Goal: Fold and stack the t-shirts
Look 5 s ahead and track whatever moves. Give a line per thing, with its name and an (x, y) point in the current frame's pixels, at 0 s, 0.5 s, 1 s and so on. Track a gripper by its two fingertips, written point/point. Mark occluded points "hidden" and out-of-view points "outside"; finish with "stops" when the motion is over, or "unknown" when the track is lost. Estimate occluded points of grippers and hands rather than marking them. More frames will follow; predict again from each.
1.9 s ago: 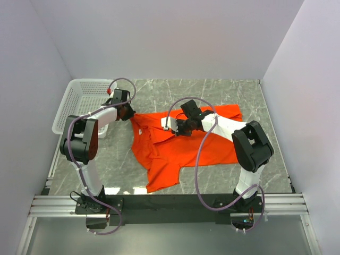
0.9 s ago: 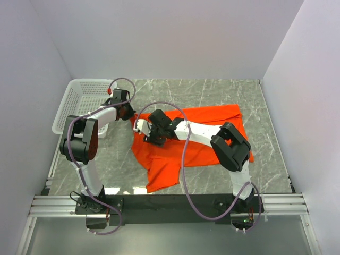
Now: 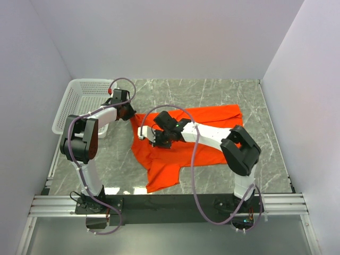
robot's left gripper: (135, 115)/(135, 115) (135, 115)/(135, 115) (134, 108)/(137, 106) (115, 105)/(131, 102) (126, 130)/(138, 126) (142, 169)/(153, 164) (145, 191)/(154, 187) (145, 191)/(153, 189) (144, 192)/(149, 191) (151, 188)/(151, 188) (155, 183)/(155, 183)
robot's right gripper: (159, 147)/(159, 147) (161, 149)/(161, 146) (187, 123)/(189, 119) (223, 142)/(226, 138) (236, 122)/(240, 121) (230, 154)/(233, 149) (228, 164)/(230, 159) (227, 163)/(229, 158) (227, 163)/(229, 157) (229, 166)/(231, 160) (242, 164)/(244, 158)

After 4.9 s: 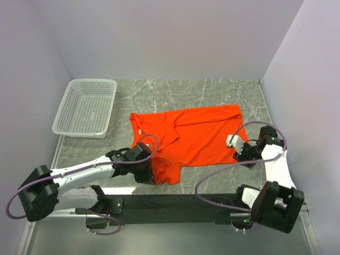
orange t-shirt: (187, 140) (187, 140) (187, 140) (187, 139) (187, 138) (187, 135) (187, 132) (186, 131) stops
robot's left gripper: (155, 183)/(155, 183) (155, 180)/(155, 180) (153, 177)/(153, 177) (149, 174)/(149, 174) (147, 161)/(147, 161) (144, 145)/(144, 145) (149, 125)/(149, 125) (147, 123)/(147, 123) (149, 113)/(149, 113) (144, 113)/(144, 113) (144, 112)/(144, 112)
robot's right gripper: (239, 164)/(241, 158) (246, 161)/(248, 156) (244, 161)/(245, 158) (244, 154)/(244, 154) (243, 150)/(243, 150) (242, 143)/(242, 143) (240, 139)/(240, 139) (239, 131)/(239, 131) (237, 129)/(237, 129) (239, 127)/(239, 127) (238, 125)/(238, 125)

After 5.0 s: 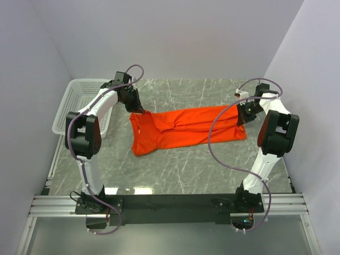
orange t-shirt: (186, 129) (186, 128) (186, 128) (186, 128) (186, 127) (186, 127) (186, 127) (187, 127) (187, 127) (191, 130) (193, 132)
robot's left gripper: (144, 112)/(144, 112) (146, 110)/(146, 110) (147, 111)/(147, 111) (145, 110)/(149, 108) (134, 113)/(141, 110) (132, 148)/(140, 145) (136, 147)/(142, 145) (141, 147)/(142, 147) (141, 147)/(141, 147) (132, 145)/(132, 145) (128, 145)/(128, 145)
robot's right gripper: (238, 125)/(238, 125) (238, 125)/(238, 125) (239, 130)/(239, 130) (240, 122)/(241, 122) (243, 127)/(248, 126) (244, 136)/(248, 135) (243, 139)/(248, 138) (243, 133)/(248, 133) (244, 135)/(245, 135) (252, 139)/(252, 139) (256, 143)/(256, 143)

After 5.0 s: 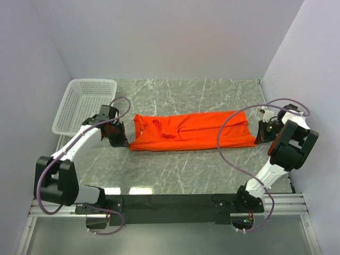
orange t-shirt: (193, 132) (192, 138) (192, 141) stops
robot's left gripper: (129, 146)/(129, 146) (127, 155)/(127, 155) (127, 161)/(127, 161) (121, 146)/(129, 142) (122, 137)/(131, 133) (119, 142)/(127, 136) (119, 143)/(128, 137) (121, 145)/(129, 139) (125, 148)/(133, 143) (135, 138)/(143, 134) (137, 134)/(140, 132)
robot's right gripper: (255, 143)/(255, 143) (255, 148)/(255, 148) (255, 154)/(255, 154) (258, 143)/(265, 141) (193, 139)/(194, 131) (168, 146)/(169, 138) (167, 139)/(167, 139) (173, 134)/(174, 132) (180, 130)/(184, 126) (187, 126)/(190, 121) (194, 127)/(198, 123)

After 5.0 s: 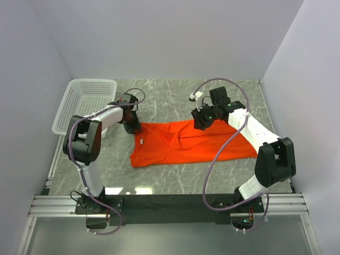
orange t-shirt: (192, 142) (192, 137) (191, 131) (190, 130) (190, 130) (190, 130) (190, 130) (188, 127) (186, 123) stops
robot's left gripper: (137, 134)/(140, 132) (141, 124)/(141, 124) (145, 101)/(149, 99) (129, 82)/(140, 78) (137, 133)/(138, 133) (146, 130)/(146, 130) (147, 126)/(147, 126) (143, 118)/(143, 118) (143, 106)/(147, 104) (126, 94)/(135, 90) (113, 118)/(125, 112)
robot's right gripper: (194, 127)/(198, 123) (200, 122)/(204, 119) (204, 126)/(208, 122) (195, 108)/(199, 105) (196, 109)/(197, 108) (204, 118)/(204, 118) (207, 116)/(208, 116) (209, 117)/(210, 116) (209, 123)/(210, 123) (210, 129)/(210, 129) (193, 149)/(193, 148)

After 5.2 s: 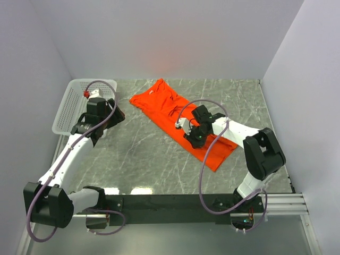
orange t-shirt: (186, 123) (184, 126) (180, 132) (173, 140) (173, 140) (173, 140) (174, 140) (178, 136) (180, 134) stops
robot's left gripper: (113, 120)/(124, 114) (113, 124)/(124, 118) (112, 125)/(123, 119) (115, 126)/(126, 120) (123, 129)/(132, 124) (127, 132)/(135, 126) (128, 133)/(137, 128) (132, 131)/(141, 126) (148, 112)/(155, 109) (147, 123)/(158, 127) (165, 164)/(170, 182)
robot's right gripper: (193, 148)/(194, 147) (192, 151)/(192, 150) (178, 160)/(178, 160) (161, 162)/(161, 160) (173, 115)/(174, 115) (174, 113)/(174, 113) (177, 113)/(177, 113) (187, 109)/(187, 109) (196, 108)/(197, 108) (202, 106)/(206, 102) (214, 173)/(211, 160)

